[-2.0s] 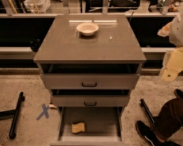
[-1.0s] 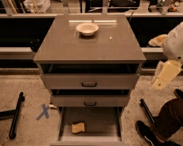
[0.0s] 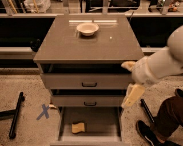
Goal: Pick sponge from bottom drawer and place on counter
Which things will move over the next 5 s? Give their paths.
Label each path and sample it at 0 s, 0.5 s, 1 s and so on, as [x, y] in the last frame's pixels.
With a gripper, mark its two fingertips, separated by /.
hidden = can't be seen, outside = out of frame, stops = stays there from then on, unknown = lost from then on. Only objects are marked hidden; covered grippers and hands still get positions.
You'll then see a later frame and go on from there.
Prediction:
robot gripper: [122, 65]/[124, 107] [116, 72]/[118, 111] [112, 78]/[115, 115] [110, 86]/[113, 120] [107, 93]/[110, 124] [106, 98]/[108, 127] [105, 99]/[108, 129] [102, 104]/[104, 132] [99, 108]/[99, 134] [95, 111]/[96, 135] [94, 111]/[95, 135]

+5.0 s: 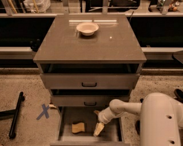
yellow sponge: [78, 128] [78, 128] [78, 128] [78, 128] [78, 128] [78, 128] [78, 128] [78, 127] [79, 126] [83, 126] [88, 127]
robot gripper: [94, 111]/[95, 135] [91, 112]/[92, 135] [87, 112]/[89, 135] [84, 113]/[85, 136] [82, 114]/[83, 136] [81, 114]/[82, 137] [81, 114]/[81, 136] [79, 119]/[79, 132] [80, 120]/[81, 130] [84, 120]/[84, 130] [89, 121]/[89, 131]

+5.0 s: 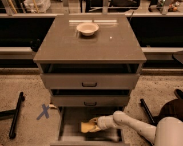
yellow sponge: [88, 127] [88, 127] [88, 126] [88, 124] [87, 124] [87, 121] [85, 113] [84, 104] [86, 99] [88, 92] [90, 80]
robot gripper: [89, 121]/[89, 131] [89, 121]/[90, 131] [89, 120]/[90, 130] [88, 117]/[90, 129] [88, 116]/[89, 128] [87, 113]/[89, 126] [86, 106]/[88, 119] [85, 96]/[87, 109] [87, 91]/[89, 104] [89, 84]/[91, 97] [90, 71]/[93, 84]

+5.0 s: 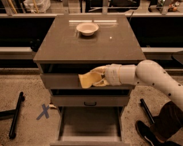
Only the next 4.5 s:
yellow sponge: [90, 80] [89, 67] [91, 62] [96, 56] [101, 46] [102, 39] [101, 34] [99, 31] [97, 27] [95, 42]
robot gripper: [90, 71]/[93, 84] [89, 58]/[93, 72] [91, 53]/[95, 67] [96, 47]/[98, 62] [102, 37]/[103, 53] [103, 30]/[103, 45] [102, 26]/[101, 41] [101, 24]/[99, 38] [99, 20]/[98, 35] [104, 11]/[100, 45]

